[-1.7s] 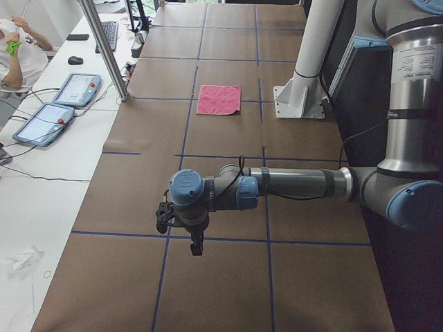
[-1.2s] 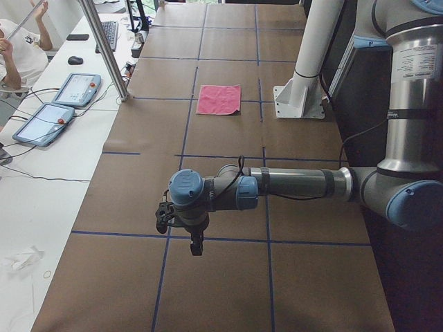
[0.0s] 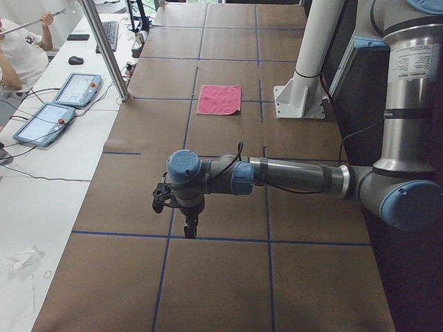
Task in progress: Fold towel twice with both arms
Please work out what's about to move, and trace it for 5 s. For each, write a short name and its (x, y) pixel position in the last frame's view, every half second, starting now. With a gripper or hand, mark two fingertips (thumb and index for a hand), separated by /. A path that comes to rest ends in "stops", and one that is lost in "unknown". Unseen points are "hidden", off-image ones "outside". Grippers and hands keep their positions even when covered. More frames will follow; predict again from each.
hand on the left: (1, 33)/(3, 36) (7, 34)/(10, 37) (12, 36)/(16, 39) (14, 37)/(19, 39) (14, 38)/(18, 39) (14, 39)/(18, 39) (13, 38)/(17, 38) (15, 38)/(20, 39) (18, 39)/(22, 41) stops
hand on the right: (46, 17)/(51, 12) (42, 13)/(43, 9) (38, 10)/(36, 6) (35, 9)/(32, 5) (34, 9)/(30, 4) (33, 10)/(29, 4) (35, 14)/(29, 5) (35, 15)/(29, 7) stops
robot's left gripper: (194, 234)/(198, 209) (196, 182)/(200, 163) (211, 132)/(210, 117) (233, 112)/(230, 99) (236, 111)/(233, 101) (239, 114)/(236, 106) (240, 112)/(239, 110) (239, 111)/(239, 111) stops
robot's right gripper: outside (211, 4)/(212, 0) (206, 14)/(208, 10) (203, 28)/(206, 24) (206, 41)/(210, 37) (209, 46)/(213, 42) (209, 46)/(213, 42) (210, 48)/(214, 44) (217, 62)/(221, 57) (230, 79)/(234, 73) (236, 87)/(240, 81)

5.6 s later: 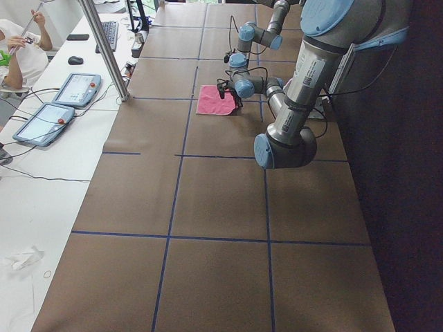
pink and grey towel: (218, 100) (218, 100) (218, 100) (218, 100) (216, 100) (213, 100) (210, 100) stops
robot's left gripper: (238, 110)/(237, 110) (238, 110)/(238, 110) (238, 110)/(238, 110) (238, 110)/(237, 109) (234, 108)/(234, 107) (224, 104)/(224, 104) (215, 107)/(215, 107) (213, 108)/(213, 107) (206, 109)/(206, 108) (197, 114)/(194, 105) (199, 112)/(194, 100)
robot's right gripper: (238, 89)/(240, 85) (238, 89)/(240, 85) (238, 89)/(240, 86) (239, 86)/(239, 86) (233, 82)/(233, 82) (227, 79)/(227, 79) (220, 78)/(220, 78) (214, 78)/(214, 78) (204, 80)/(204, 79) (193, 82)/(199, 77) (188, 75)/(196, 69)

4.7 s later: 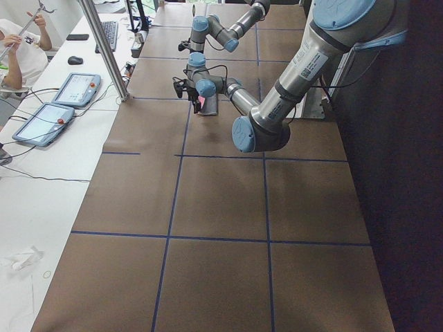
pink and grey towel: (208, 100) (208, 100) (208, 100) (208, 100) (208, 99) (207, 97) (206, 95) (204, 91) stops
hand on the right: (35, 18)/(27, 12) (33, 18)/(26, 10) (33, 18)/(27, 9) (33, 16)/(33, 8) (33, 15)/(35, 8) (34, 16)/(31, 8) (34, 16)/(27, 9) (32, 17)/(25, 9) (32, 17)/(25, 11) (33, 16)/(29, 13) (33, 17)/(27, 15)
robot's left gripper: (196, 114)/(191, 102) (206, 111)/(201, 99) (217, 115)/(211, 105) (219, 116)/(213, 107) (217, 114)/(215, 111) (216, 106)/(216, 105) (216, 92)/(216, 92) (209, 82)/(209, 81) (205, 78)/(204, 78) (208, 79)/(205, 73) (207, 77)/(201, 66)
robot's right gripper: (191, 80)/(198, 74) (186, 70)/(194, 64) (188, 60)/(194, 53) (189, 57)/(195, 49) (190, 56)/(196, 48) (192, 53)/(197, 46) (195, 50)/(200, 43) (202, 46)/(206, 39) (205, 42)/(208, 35) stops

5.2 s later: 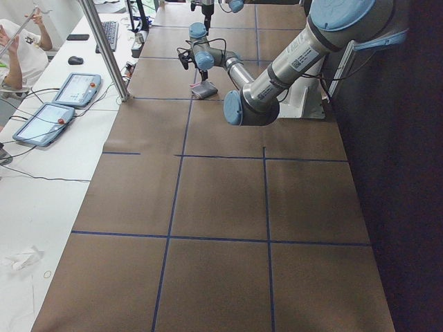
robot's left gripper: (204, 81)/(198, 70) (203, 101)/(200, 87) (188, 132)/(188, 116) (173, 176)/(177, 156) (182, 235)/(186, 210) (196, 252)/(200, 227) (205, 242)/(210, 217) stops
robot's right gripper: (207, 36)/(209, 29) (211, 20)/(210, 14) (216, 5)/outside outside (222, 2)/outside (225, 3)/outside (225, 1)/outside stops

